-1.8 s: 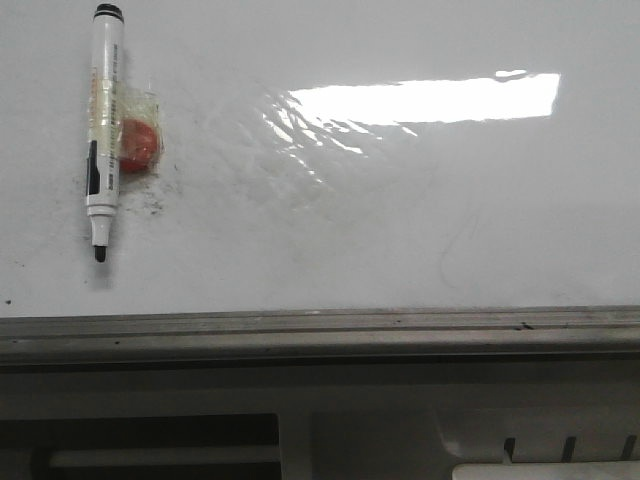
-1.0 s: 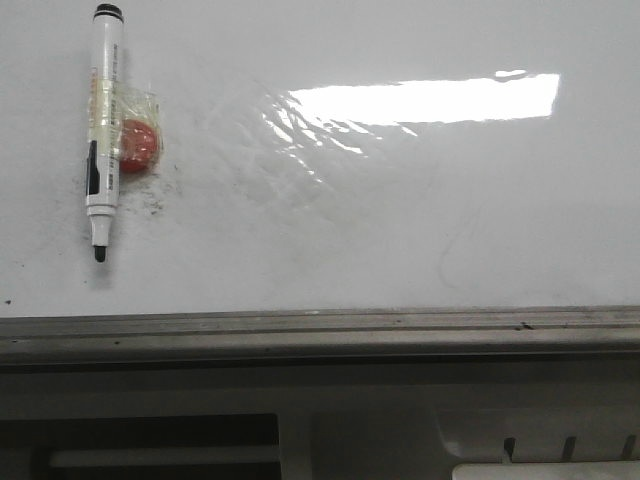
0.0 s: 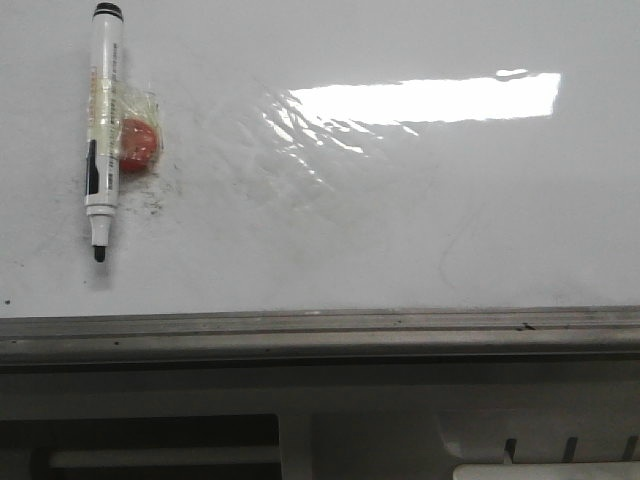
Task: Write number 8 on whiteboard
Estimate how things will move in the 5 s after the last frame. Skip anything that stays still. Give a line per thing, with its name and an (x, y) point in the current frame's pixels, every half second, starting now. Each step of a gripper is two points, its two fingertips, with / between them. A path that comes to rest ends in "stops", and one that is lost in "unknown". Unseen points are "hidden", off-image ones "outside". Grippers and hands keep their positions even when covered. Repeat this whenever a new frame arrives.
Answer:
white marker with taped red magnet: (111, 133) (111, 133) (111, 133) (111, 133) (111, 133) (111, 133) (111, 133) (120, 135) (174, 146) (224, 145) (244, 128)
left gripper: outside outside outside outside outside outside (120, 140)/(91, 126) (138, 181)/(106, 161) (161, 214)/(137, 181) (198, 225)/(175, 179) (219, 207)/(193, 153)
right gripper: outside outside outside outside outside outside outside outside outside (426, 117)/(493, 109) (222, 109)/(306, 99)

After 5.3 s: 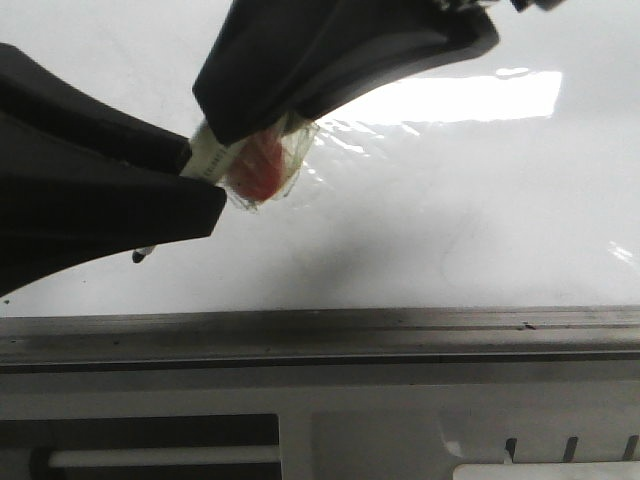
white marker with taped red magnet: (243, 127) (257, 111) (266, 0) (330, 5) (319, 6) (289, 4) (259, 1) (227, 49) (215, 81) (178, 103) (114, 127)
left gripper: (219, 213)/(190, 156) (180, 196)/(150, 122) outside outside outside outside (47, 48)/(5, 0) (199, 178)/(152, 121) (231, 189)/(174, 136) (199, 182)/(142, 117) (144, 186)/(81, 90)
right gripper: (210, 117)/(292, 103) (221, 105)/(295, 92) outside (320, 3)/(372, 0) outside outside outside (196, 32)/(274, 13) (181, 56)/(270, 34) (167, 61)/(278, 48) (134, 62)/(282, 64)

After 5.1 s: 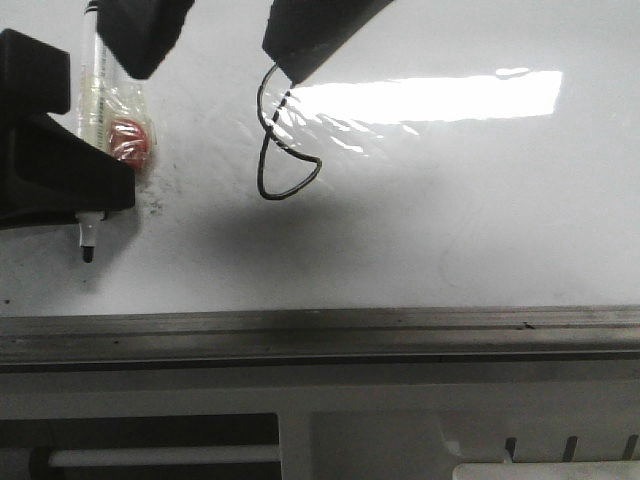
white marker with taped red magnet: (101, 132) (111, 133) (117, 136) stops
left gripper: (133, 187)/(69, 84) (150, 176)/(79, 65) (116, 110)/(47, 28) (45, 35)/(5, 0) outside outside outside outside outside outside outside
right gripper: (128, 62)/(283, 67) (152, 77)/(289, 76) (184, 61)/(263, 60) (266, 33)/(293, 33) outside outside outside outside outside outside outside

